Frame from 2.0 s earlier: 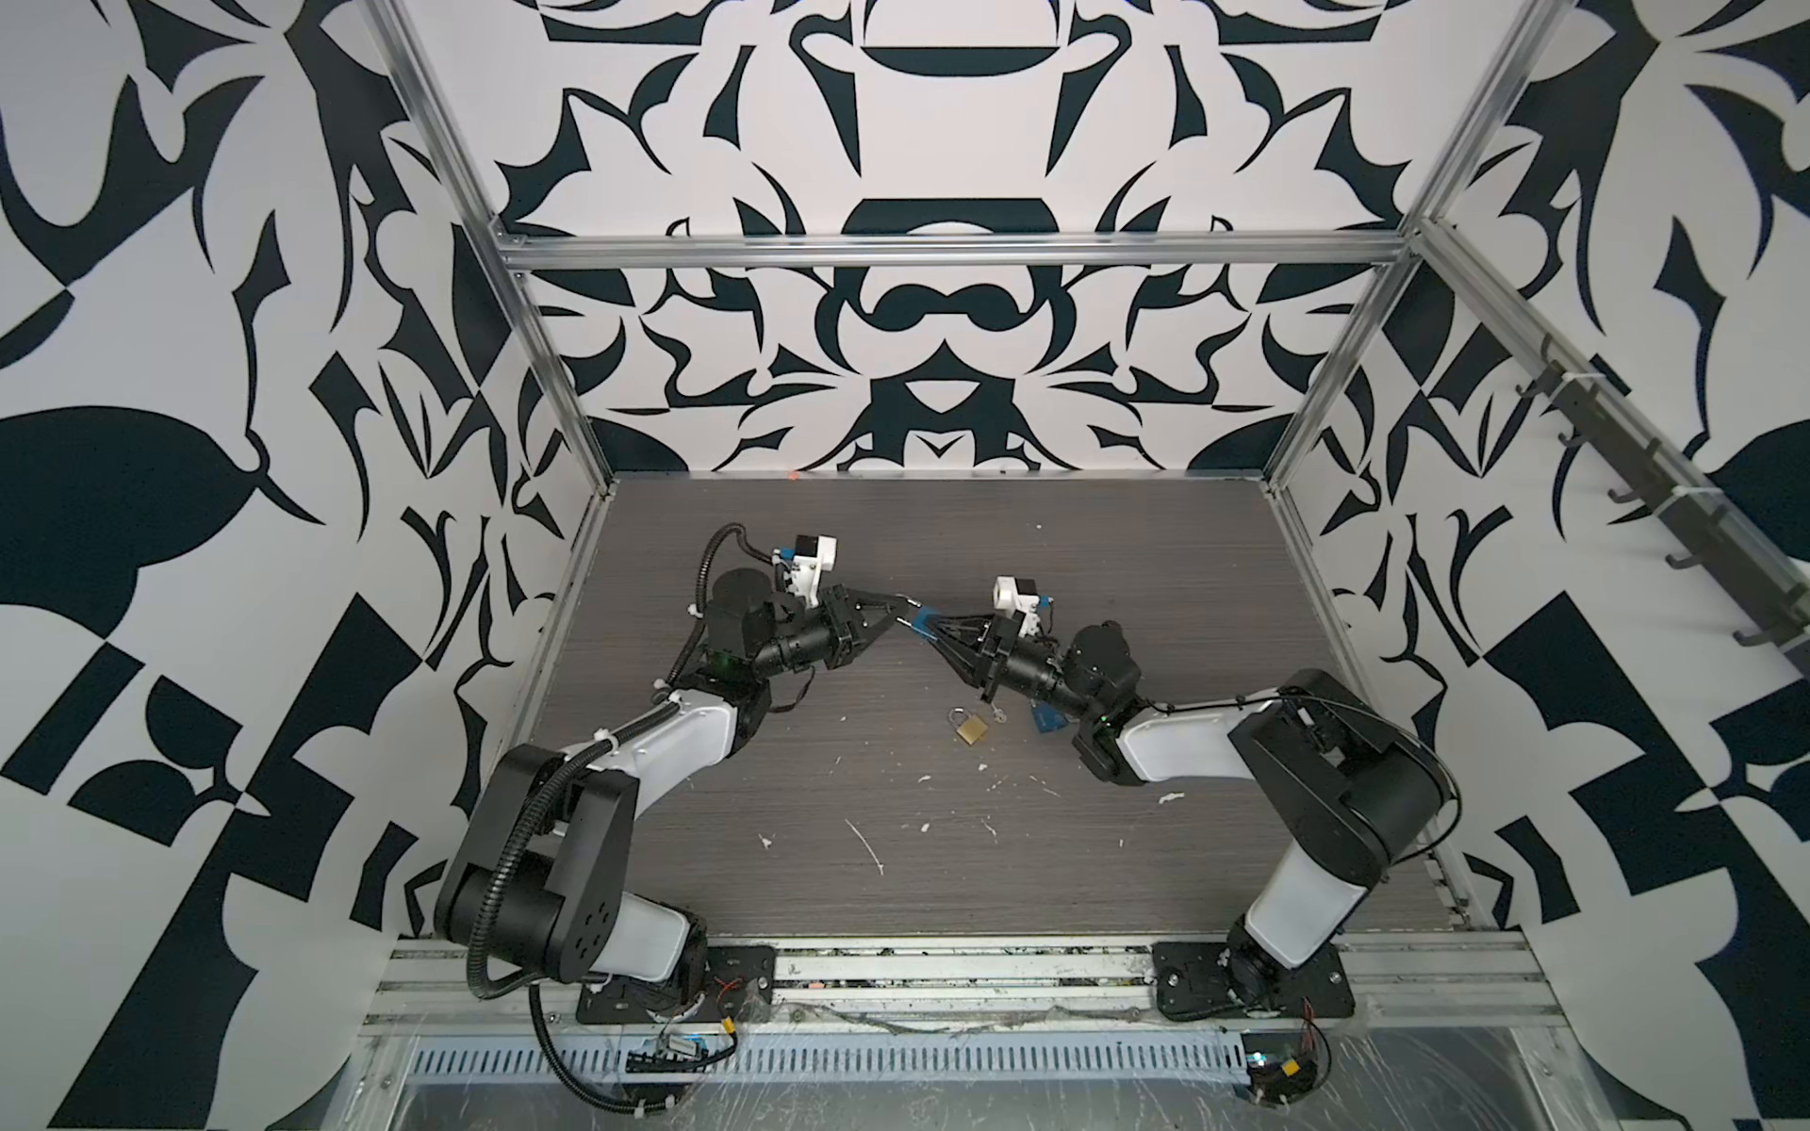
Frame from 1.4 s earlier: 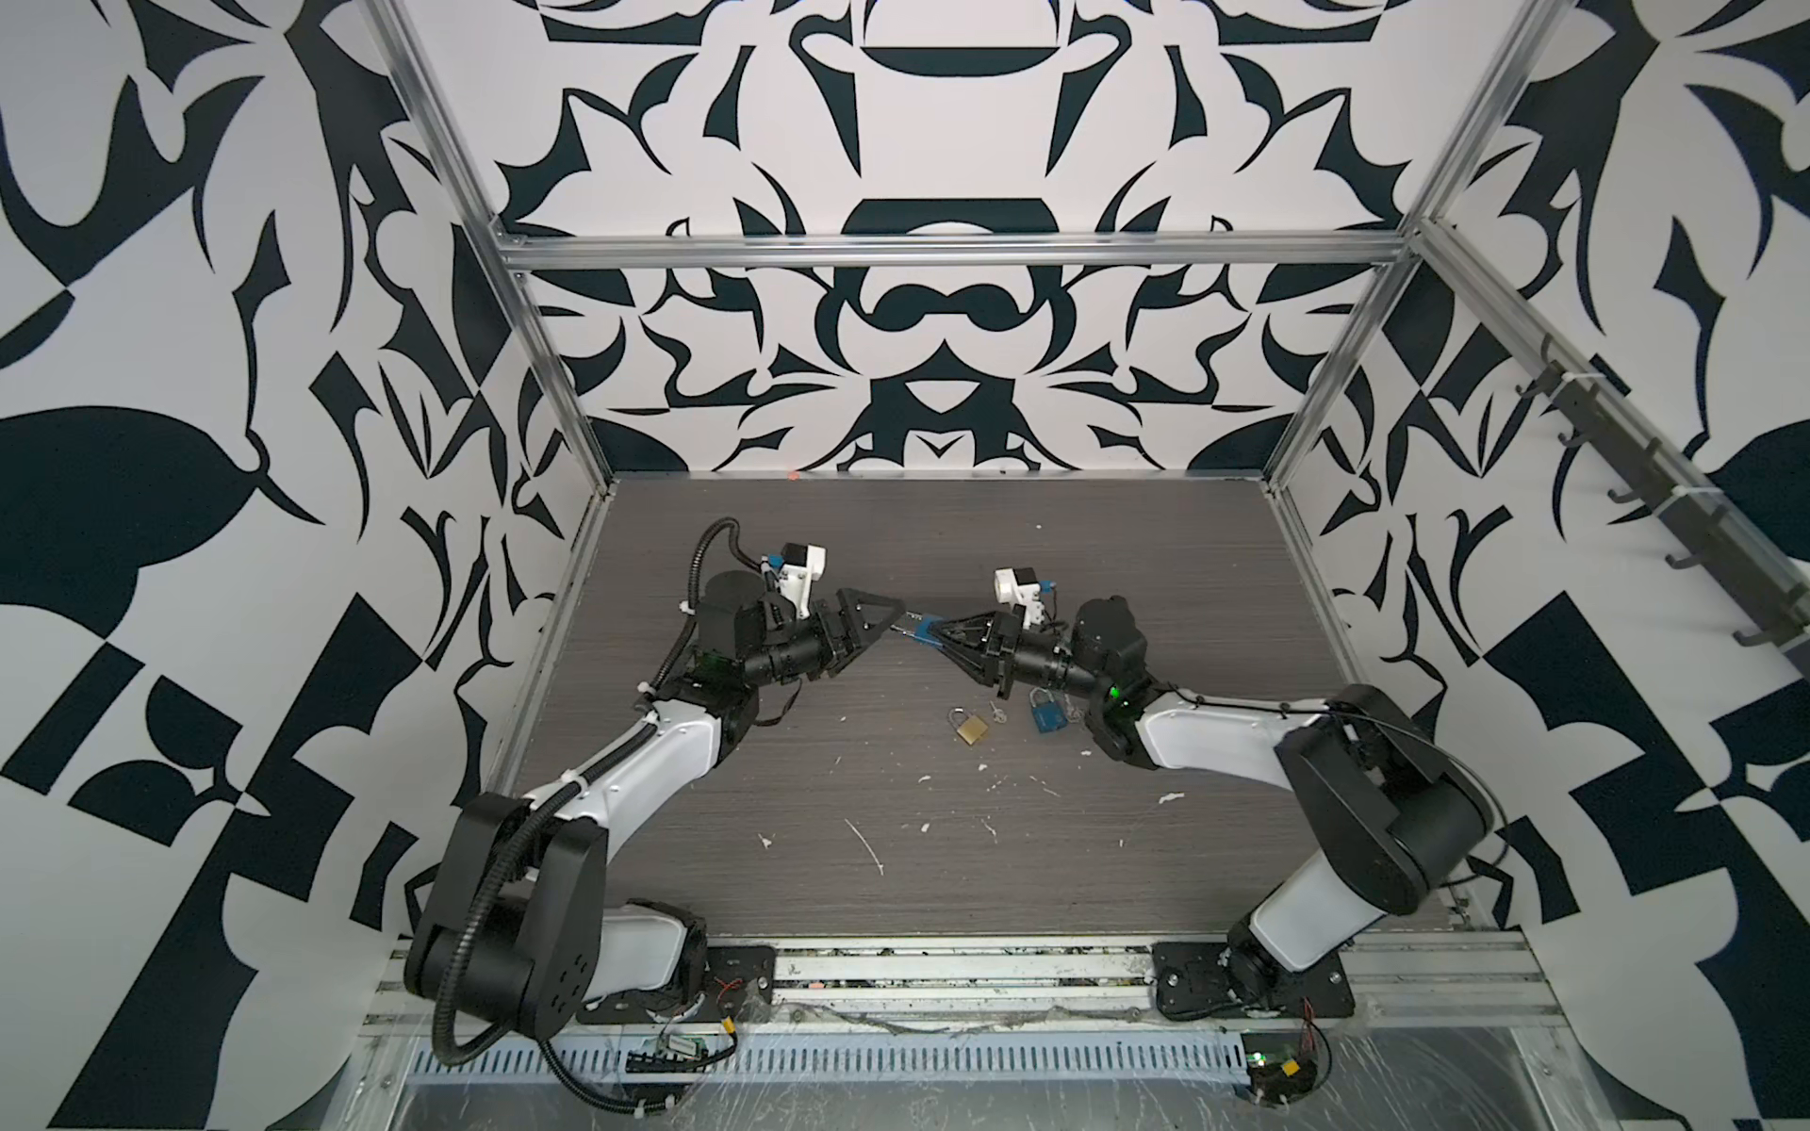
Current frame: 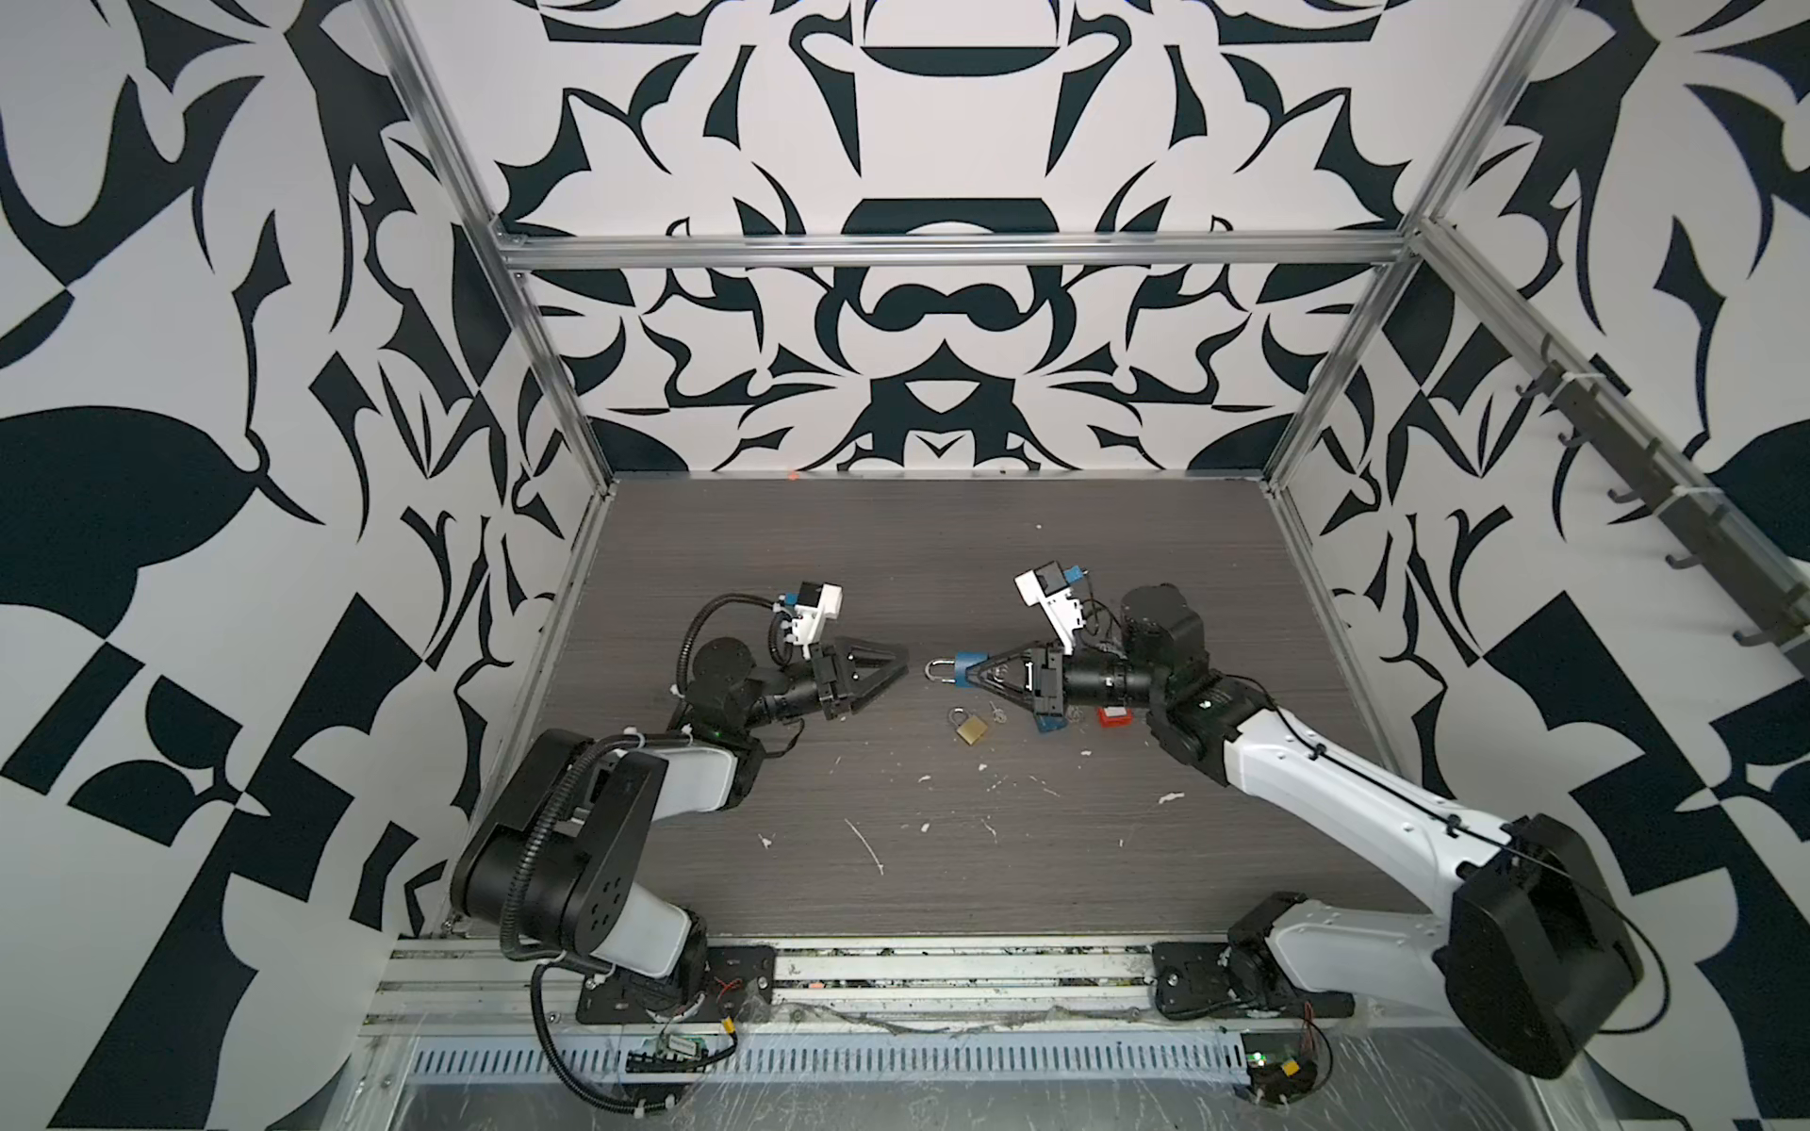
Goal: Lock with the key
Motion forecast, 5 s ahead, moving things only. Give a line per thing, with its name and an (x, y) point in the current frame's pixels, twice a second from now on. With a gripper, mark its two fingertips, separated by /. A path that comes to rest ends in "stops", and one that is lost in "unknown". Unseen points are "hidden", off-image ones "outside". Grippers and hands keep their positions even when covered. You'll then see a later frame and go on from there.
small silver key: (993, 673) (991, 675) (988, 676) (985, 670) (983, 660) (979, 653) (978, 644) stops
robot's right gripper: (968, 674)/(970, 672) (964, 676)/(967, 675) (964, 676)/(967, 675) (961, 674)/(963, 673) (953, 662)/(954, 662) (951, 658)/(951, 658) (948, 651)/(948, 652) (938, 632)/(938, 634) (941, 642)/(941, 643) stops

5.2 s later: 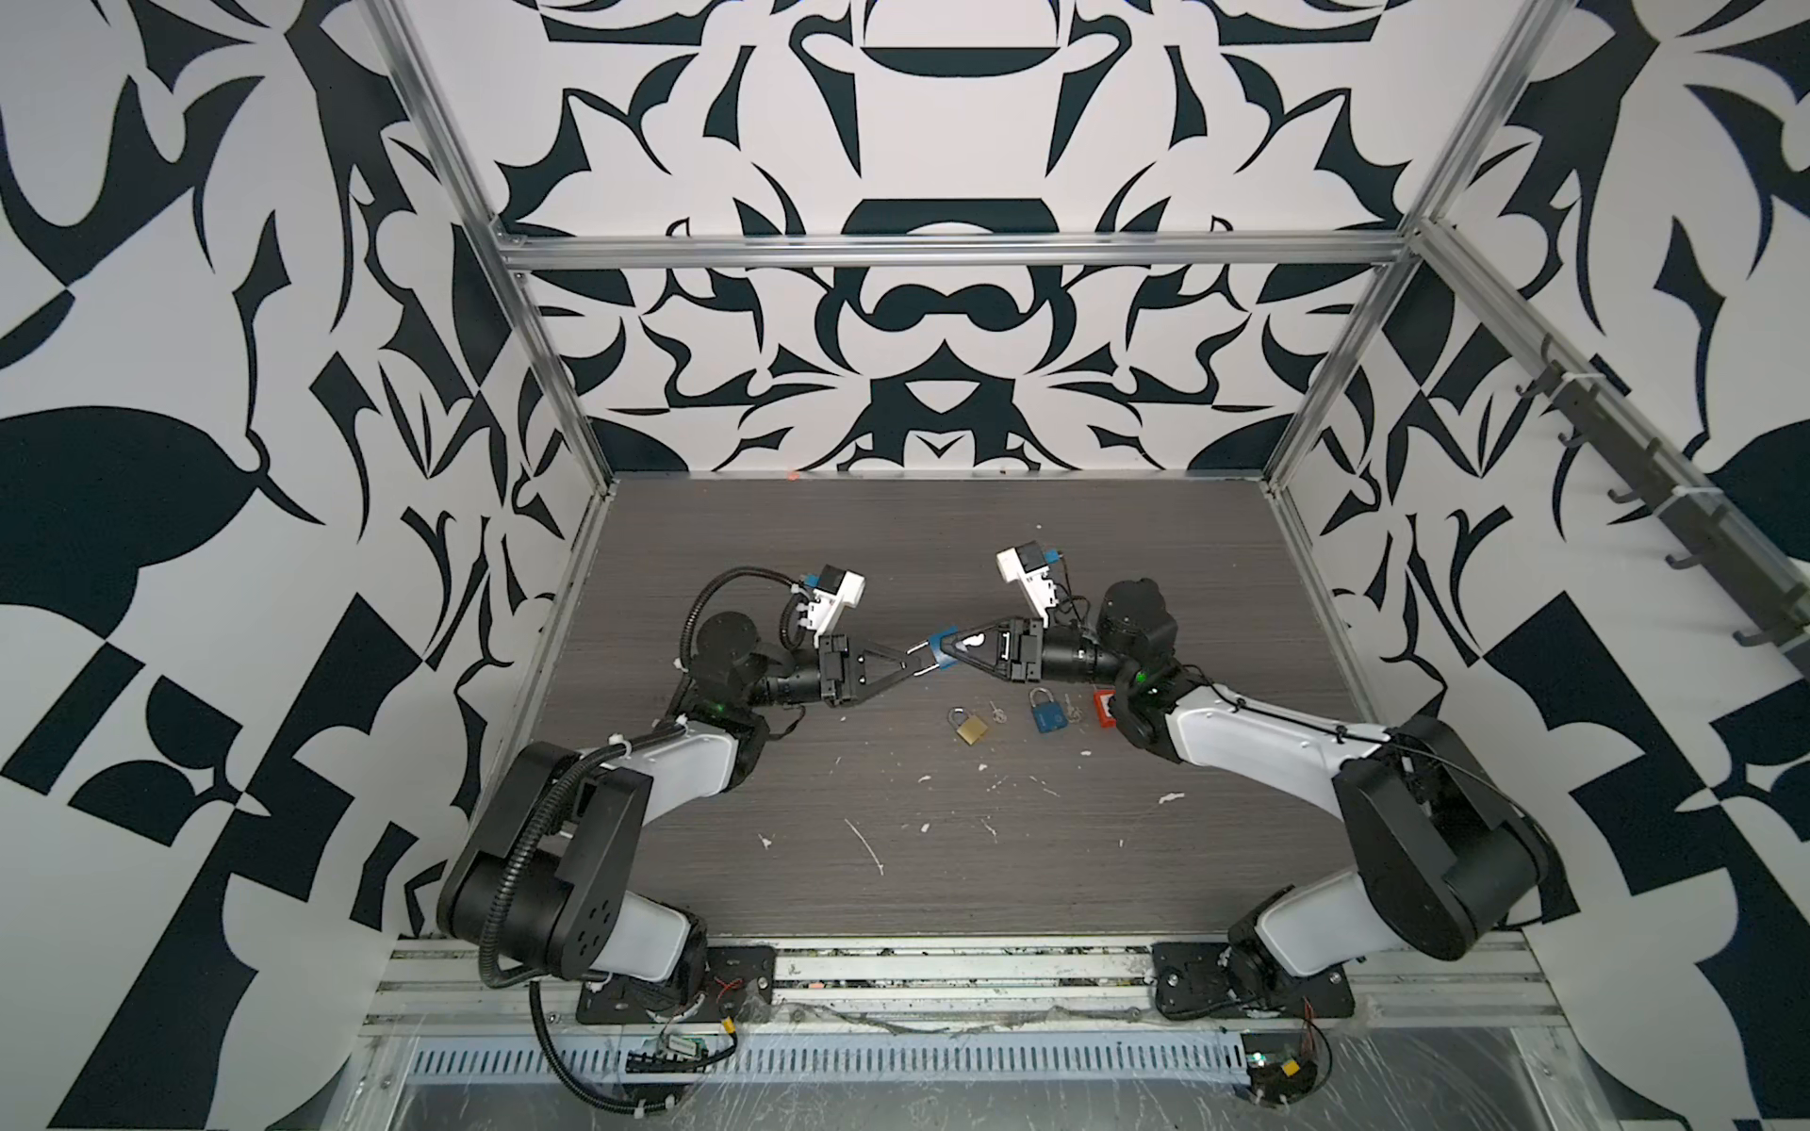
blue padlock: (933, 650) (925, 654) (916, 657) (911, 658) (913, 654) (912, 674) (909, 710) (938, 688) (961, 659) (964, 649) (968, 642)
small silver key: (967, 642) (957, 645) (948, 648) (943, 648) (946, 644) (946, 663) (943, 698) (972, 680) (994, 653) (996, 644) (999, 636)
robot's left gripper: (920, 665)/(921, 664) (916, 665)/(917, 664) (906, 673)/(908, 672) (904, 667)/(905, 666) (910, 658)/(911, 657) (917, 652)/(918, 651) (932, 611)/(933, 610) (919, 615)/(926, 612) (950, 641)/(958, 640) (960, 647)/(964, 644) (965, 643)/(966, 642)
robot's right gripper: (939, 649)/(939, 649) (931, 649)/(932, 649) (919, 655)/(919, 656) (901, 654)/(902, 654) (914, 647)/(915, 648) (921, 644)/(922, 646) (883, 731)/(885, 733) (959, 665)/(961, 667) (967, 654)/(969, 656) (973, 639)/(975, 640) (970, 632)/(972, 634)

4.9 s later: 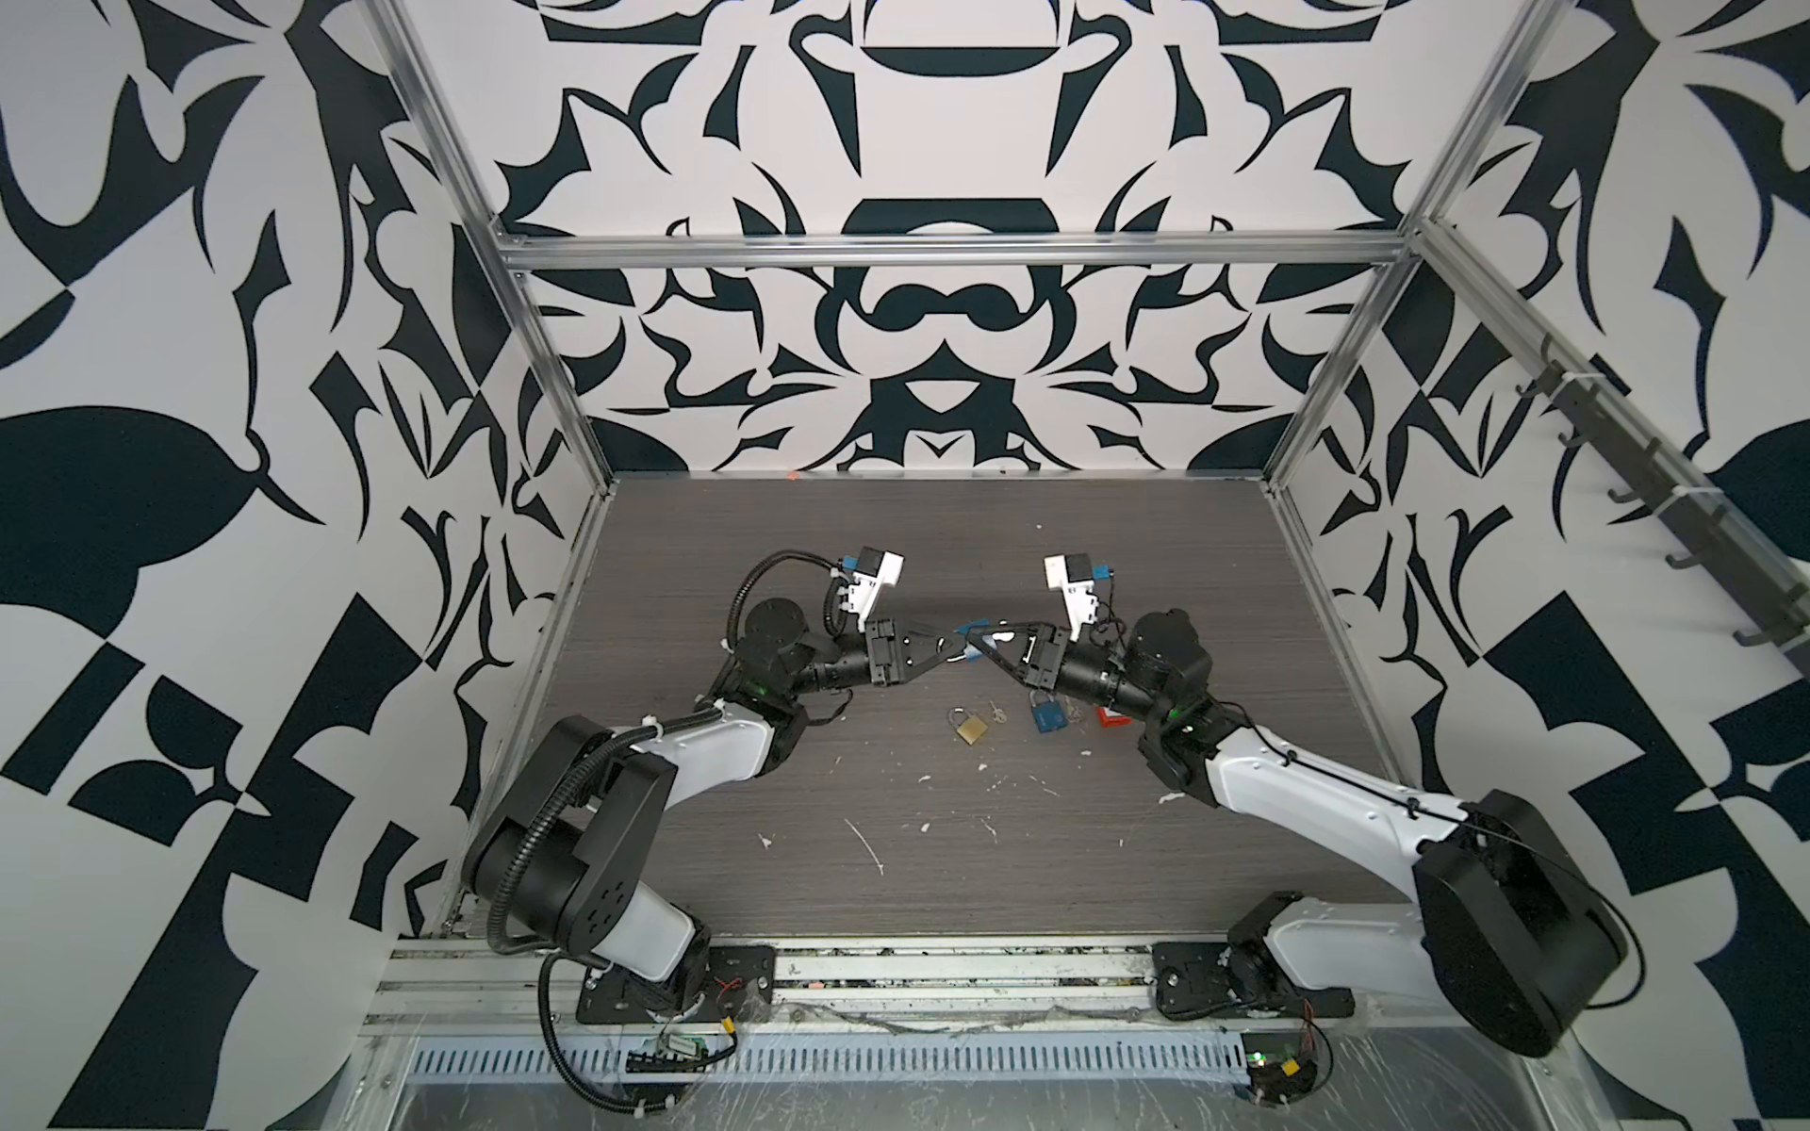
robot's right gripper: (970, 634)/(971, 635) (974, 630)/(976, 631) (992, 618)/(993, 619) (990, 611)/(991, 613) (975, 642)/(980, 645) (973, 641)/(977, 645) (987, 631)/(989, 632) (987, 626)/(988, 628) (987, 623)/(988, 625) (981, 625)/(982, 627) (1002, 619)/(1009, 628)

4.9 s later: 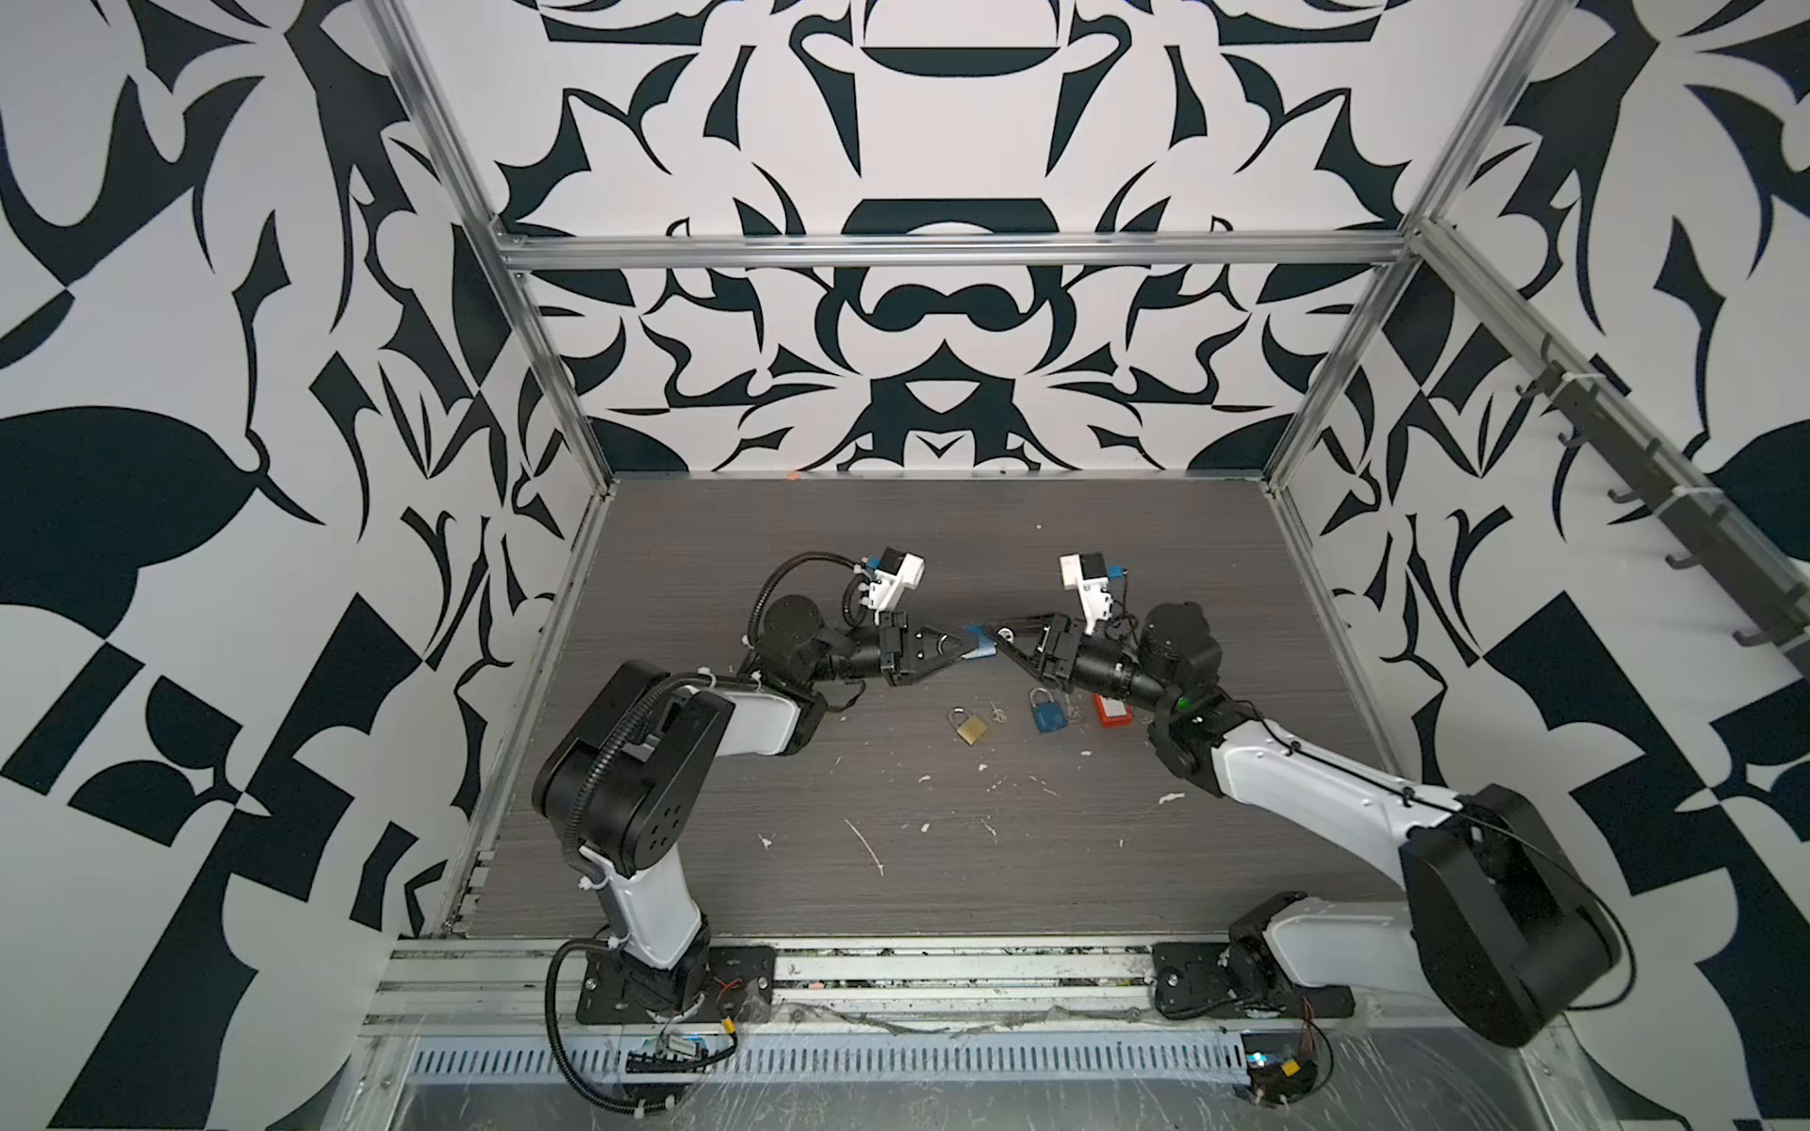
blue padlock: (967, 645) (964, 673) (968, 670) (970, 667) (970, 664) (970, 664) (969, 663) (958, 660) (934, 655) (918, 683) (911, 693)
small silver key: (1004, 636) (998, 670) (1002, 667) (1004, 664) (1004, 664) (1004, 664) (1005, 663) (999, 670) (978, 692) (949, 705) hidden
robot's left gripper: (974, 643)/(974, 640) (970, 675)/(970, 671) (972, 669)/(972, 665) (972, 668)/(972, 664) (972, 668)/(972, 664) (973, 667)/(972, 663) (973, 667)/(973, 663) (963, 657)/(963, 653) (941, 655)/(946, 653) (915, 689)/(921, 689) (907, 696)/(913, 695)
robot's right gripper: (988, 624)/(994, 633) (1012, 631)/(1014, 638) (1014, 649)/(1016, 654) (996, 665)/(998, 669) (994, 667)/(995, 670) (995, 668)/(995, 668) (1000, 667)/(1000, 667) (1019, 658)/(1019, 658) (1010, 681)/(1010, 681) (947, 705)/(947, 705) (922, 694)/(923, 694)

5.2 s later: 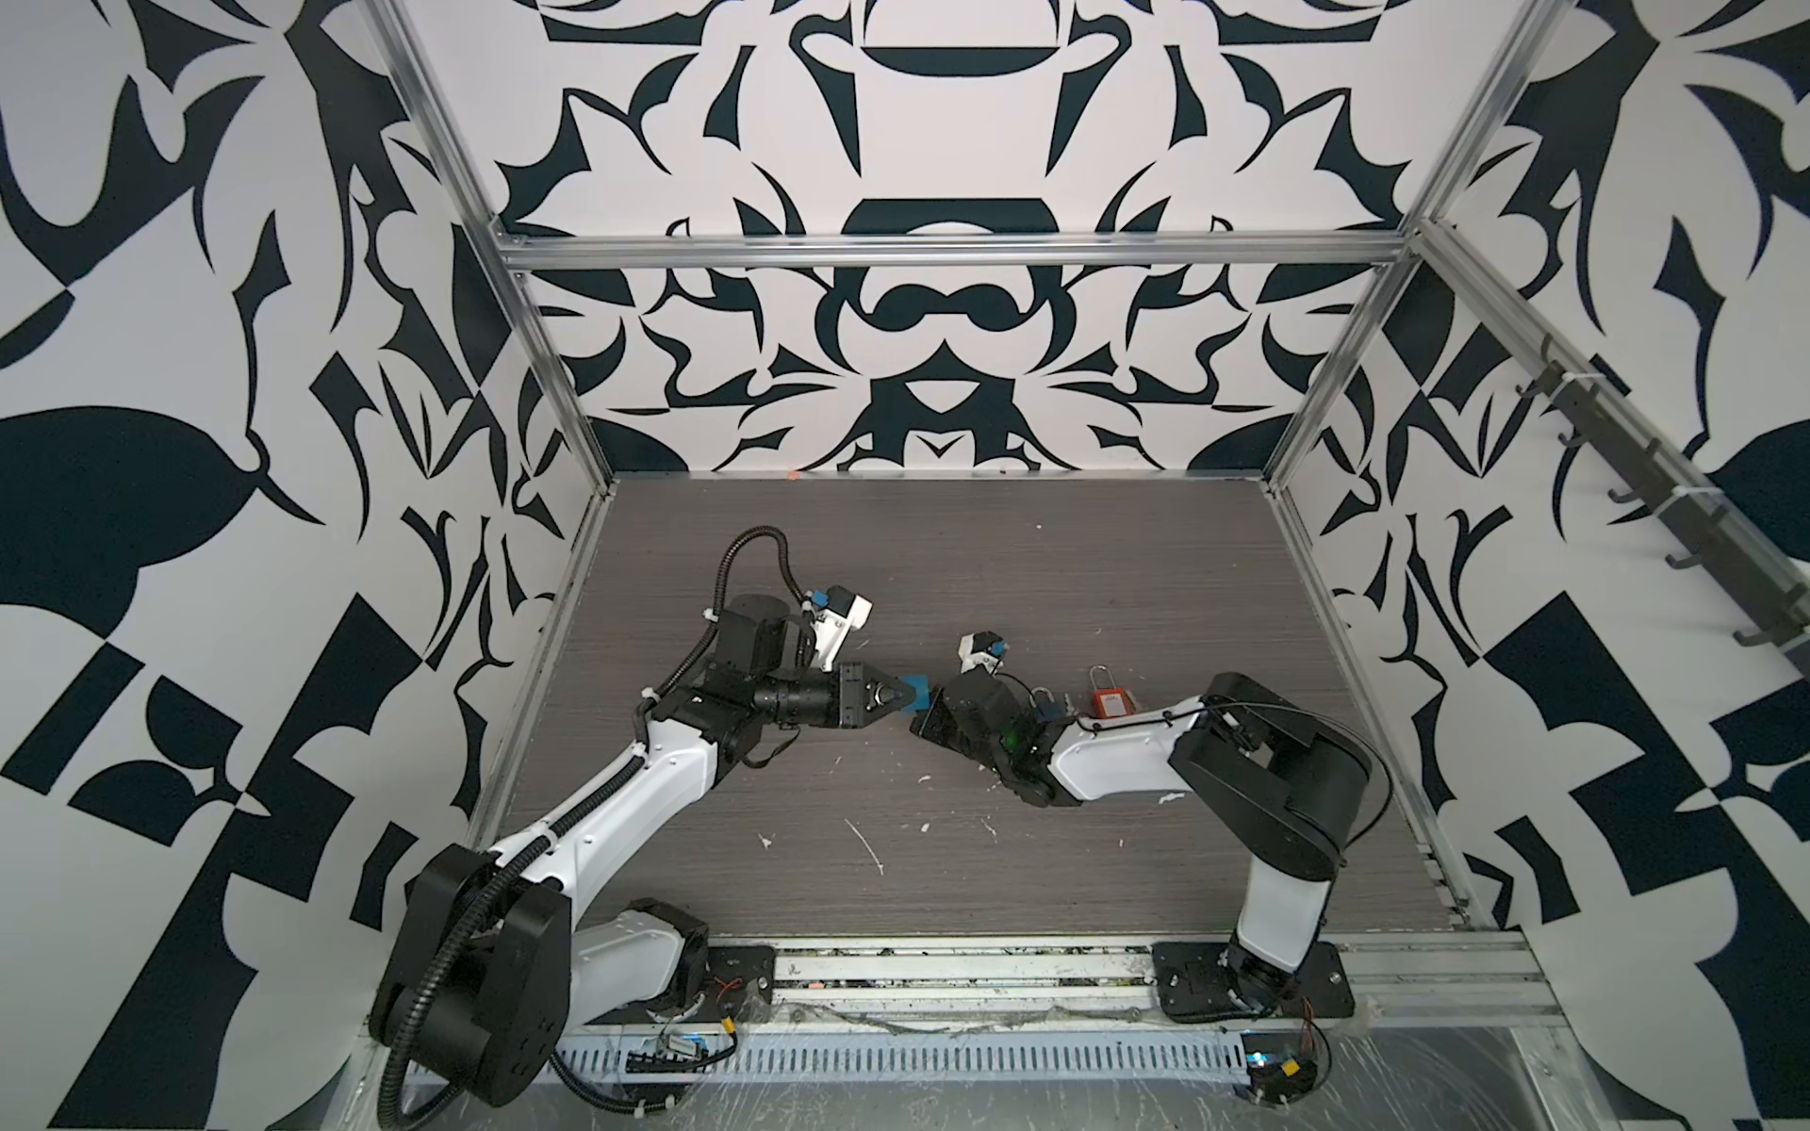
blue padlock: (908, 693) (904, 697) (901, 694) (897, 691) (895, 687) (893, 681) (891, 676) (877, 689) (860, 707) (859, 722) (865, 726)
robot's left gripper: (907, 695)/(913, 694) (901, 697)/(907, 697) (901, 694)/(907, 694) (899, 697)/(904, 696) (899, 690)/(902, 688) (902, 684)/(905, 682) (901, 681)/(904, 679) (869, 670)/(887, 658) (794, 660)/(832, 646) stops
robot's right gripper: (917, 701)/(918, 701) (900, 710)/(911, 715) (921, 700)/(936, 707) (928, 680)/(941, 688) (915, 668)/(917, 676) (910, 671)/(911, 676) (901, 672)/(901, 676) (885, 672)/(886, 675) (873, 702)/(877, 706) (870, 711)/(876, 716) (878, 702)/(899, 715)

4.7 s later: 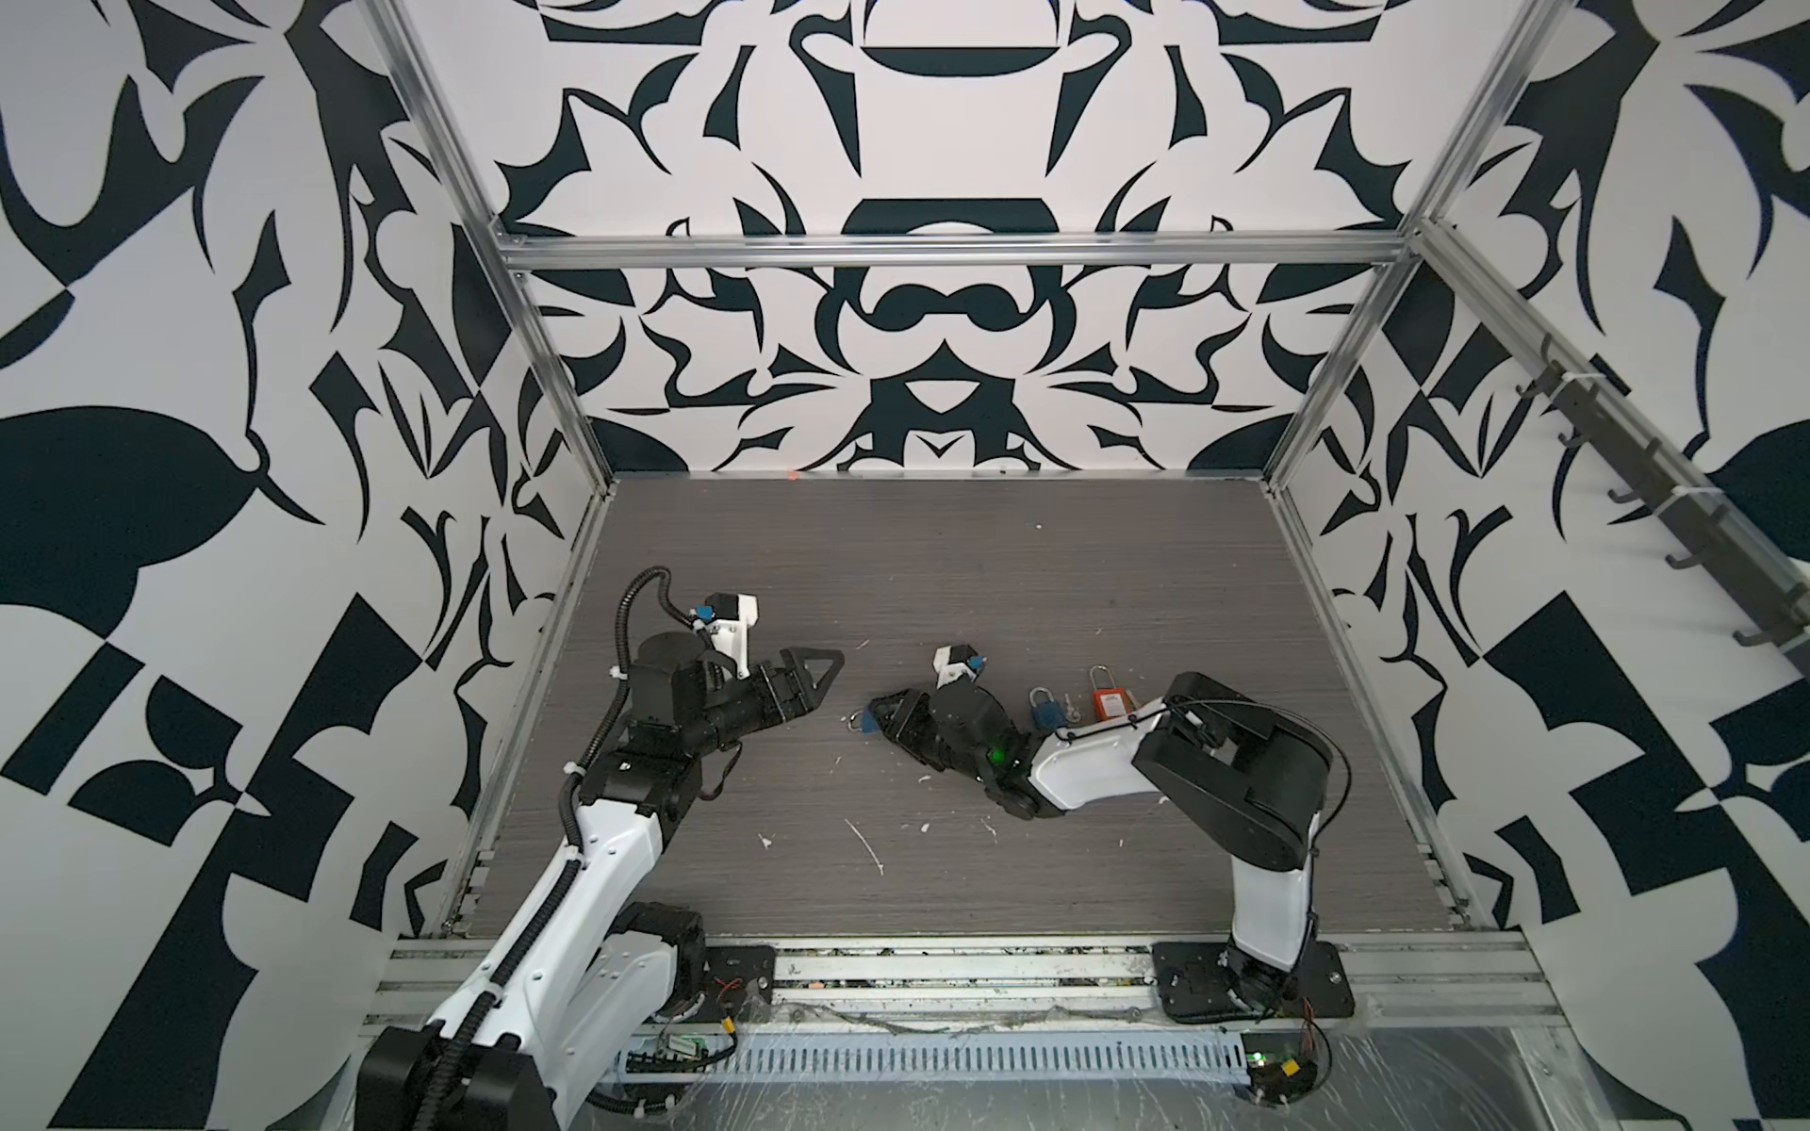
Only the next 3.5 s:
robot's left gripper: (802, 672)/(842, 657) (798, 665)/(843, 649) (733, 647)/(792, 625) (701, 633)/(773, 628) (678, 662)/(748, 655) (684, 639)/(753, 635) stops
robot's right gripper: (871, 705)/(886, 716) (885, 698)/(908, 709) (950, 680)/(1016, 671) (1061, 647)/(1136, 641) (1082, 652)/(1159, 645) (1150, 632)/(1224, 633) (1148, 650)/(1218, 653) (1145, 649)/(1215, 652)

